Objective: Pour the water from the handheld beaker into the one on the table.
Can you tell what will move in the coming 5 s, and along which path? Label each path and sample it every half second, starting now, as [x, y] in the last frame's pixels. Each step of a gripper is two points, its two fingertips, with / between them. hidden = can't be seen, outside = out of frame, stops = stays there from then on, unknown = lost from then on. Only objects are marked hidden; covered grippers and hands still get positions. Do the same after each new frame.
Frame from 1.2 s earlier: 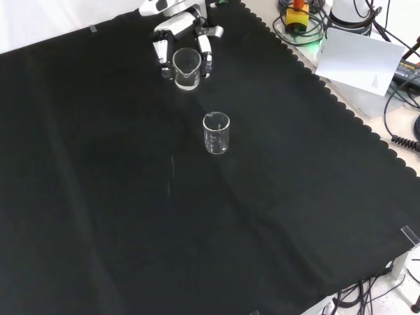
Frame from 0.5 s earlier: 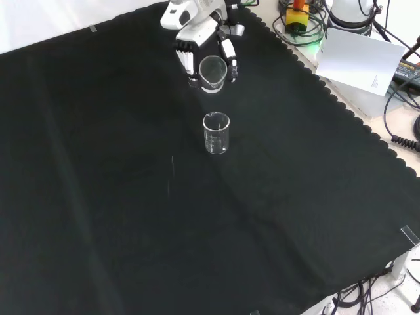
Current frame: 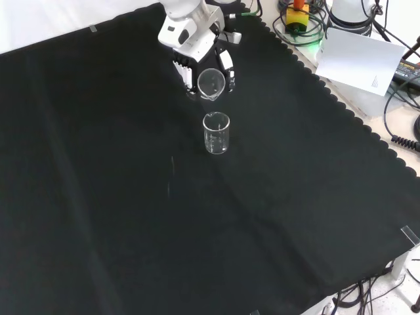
clear glass beaker: [211, 84] [208, 92] [210, 93] [212, 95] stops
robot gripper: [193, 96]/[230, 89] [190, 104]/[226, 94] [193, 106]/[229, 95] [195, 108]/[232, 96] stops

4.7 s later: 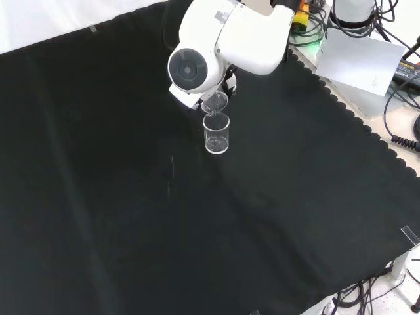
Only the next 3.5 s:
clear glass beaker: [213, 96] [213, 96] [213, 96] [213, 96] [212, 96] [211, 97] [208, 96] [205, 95]
robot gripper: [197, 106]/[232, 96] [197, 106]/[232, 95] [196, 106]/[232, 96] [196, 106]/[232, 96] [196, 107]/[231, 96] [193, 108]/[230, 97] [188, 107]/[226, 97] [185, 106]/[222, 98]

